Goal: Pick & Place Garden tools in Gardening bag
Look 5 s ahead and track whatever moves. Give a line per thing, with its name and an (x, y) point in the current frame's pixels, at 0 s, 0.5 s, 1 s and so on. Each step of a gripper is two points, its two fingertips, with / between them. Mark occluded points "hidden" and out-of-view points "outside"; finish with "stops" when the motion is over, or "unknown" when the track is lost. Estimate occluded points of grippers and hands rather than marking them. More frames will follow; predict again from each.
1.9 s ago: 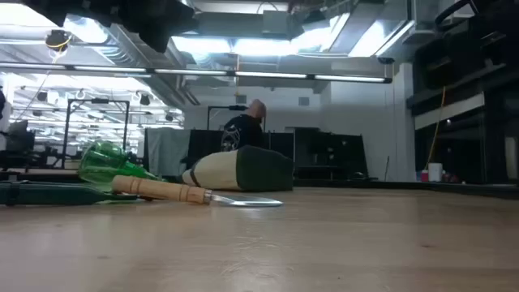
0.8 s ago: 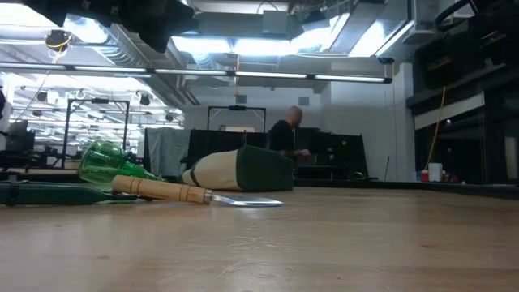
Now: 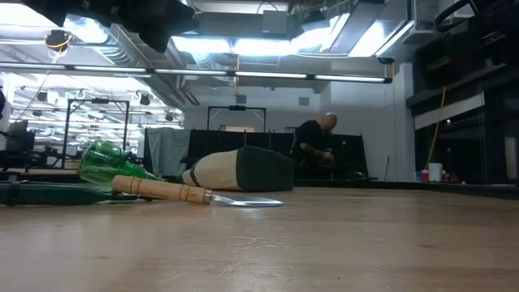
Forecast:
robot's right gripper: (490, 28)/(452, 48) (490, 28)/(452, 48) (491, 33)/(453, 52) (481, 20)/(445, 40) (391, 39)/(380, 51) (344, 48)/(340, 58) (295, 59)/(297, 64) (256, 84)/(261, 85) (245, 86)/(251, 87) (245, 117)/(253, 119) (245, 138)/(249, 134)

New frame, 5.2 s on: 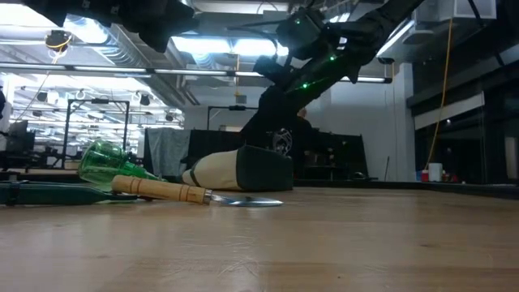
beige and green gardening bag: (239, 169) (239, 170) (264, 170) (289, 169) (291, 168) (286, 167) (284, 165) (283, 162) (270, 163) (242, 156) (241, 147)
robot's left gripper: (197, 25)/(193, 16) (198, 25)/(193, 15) (201, 12)/outside (213, 95)/(214, 87) (248, 141)/(248, 136) (256, 177)/(261, 164) (272, 169)/(275, 151) (279, 148)/(279, 147) (268, 144)/(268, 144) (230, 132)/(230, 132) (232, 134)/(232, 134)
robot's right gripper: (242, 134)/(247, 130) (245, 161)/(248, 155) (268, 158)/(268, 158) (299, 149)/(299, 149) (306, 150)/(306, 149) (307, 148)/(306, 148) (303, 144)/(303, 144) (301, 141)/(300, 141) (305, 145)/(299, 141) (275, 113)/(277, 112) (270, 102)/(274, 104)

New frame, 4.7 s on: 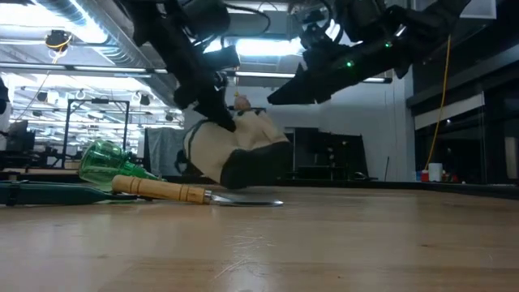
beige and green gardening bag: (237, 150) (243, 144) (248, 141) (249, 141) (250, 141) (254, 145) (250, 157) (246, 154) (242, 150) (238, 147) (239, 145)
robot's left gripper: (232, 128)/(232, 128) (233, 134)/(233, 134) (227, 126)/(227, 126) (235, 124)/(235, 124) (237, 124)/(237, 124) (239, 120)/(238, 124) (237, 73)/(235, 78) (208, 103)/(205, 99) (189, 134)/(186, 127) (198, 128)/(192, 119) (205, 122)/(205, 122)
robot's right gripper: (269, 101)/(273, 102) (270, 103)/(274, 105) (273, 106)/(279, 107) (274, 106)/(280, 108) (279, 110)/(282, 110) (285, 119)/(285, 119) (290, 125)/(290, 125) (285, 116)/(285, 116) (282, 112)/(282, 112) (279, 105)/(279, 105) (278, 103)/(278, 103)

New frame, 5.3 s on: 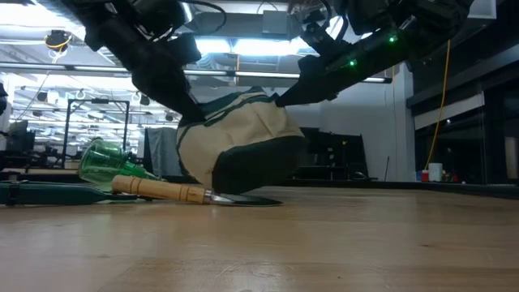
beige and green gardening bag: (240, 144) (235, 148) (230, 153) (256, 152) (259, 137) (240, 141) (246, 140) (250, 141) stops
robot's left gripper: (203, 121)/(203, 121) (196, 120)/(196, 120) (204, 127)/(204, 127) (227, 123)/(227, 123) (240, 102)/(240, 102) (241, 100)/(239, 101) (241, 62)/(234, 58) (212, 70)/(208, 68) (189, 79)/(188, 77) (167, 101)/(167, 99) (166, 101)/(167, 99)
robot's right gripper: (278, 103)/(278, 103) (278, 113)/(286, 116) (282, 123)/(290, 127) (282, 123)/(290, 128) (281, 139)/(289, 143) (280, 154)/(289, 156) (284, 158)/(293, 160) (294, 171)/(300, 172) (327, 160)/(325, 163) (365, 123)/(357, 132) (365, 108)/(359, 118)

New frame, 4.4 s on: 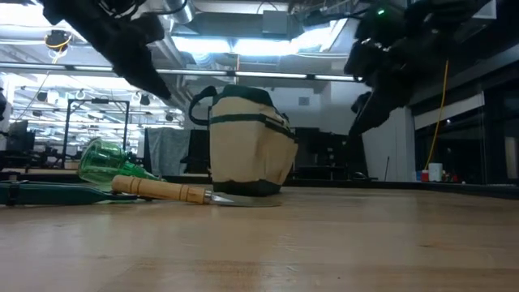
robot's left gripper: (168, 99)/(169, 97) (166, 101)/(167, 99) (165, 102)/(166, 100) (164, 102)/(167, 100) (166, 100)/(165, 96) (165, 101)/(166, 99) (153, 125)/(157, 125) (149, 139)/(154, 143) (143, 146)/(147, 150) stops
robot's right gripper: (359, 128)/(352, 137) (365, 106)/(358, 117) stops

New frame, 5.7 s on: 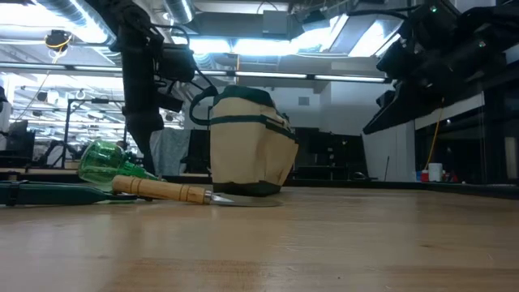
translucent green spray bottle: (116, 166) (116, 166) (116, 166) (116, 166) (116, 166) (116, 166) (116, 166) (118, 165) (131, 153) (161, 121) (181, 101)
robot's left gripper: (142, 144)/(143, 151) (143, 147)/(144, 154) (144, 147)/(145, 154) (145, 147)/(144, 154) (146, 150)/(145, 155) (138, 156)/(138, 161) (138, 172)/(135, 176) (134, 180)/(132, 183) (152, 163)/(151, 166) (176, 117)/(179, 121) (201, 90)/(207, 93)
robot's right gripper: (370, 130)/(364, 133) (369, 130)/(363, 132) (371, 133)/(361, 130) (350, 100)/(346, 105) stops

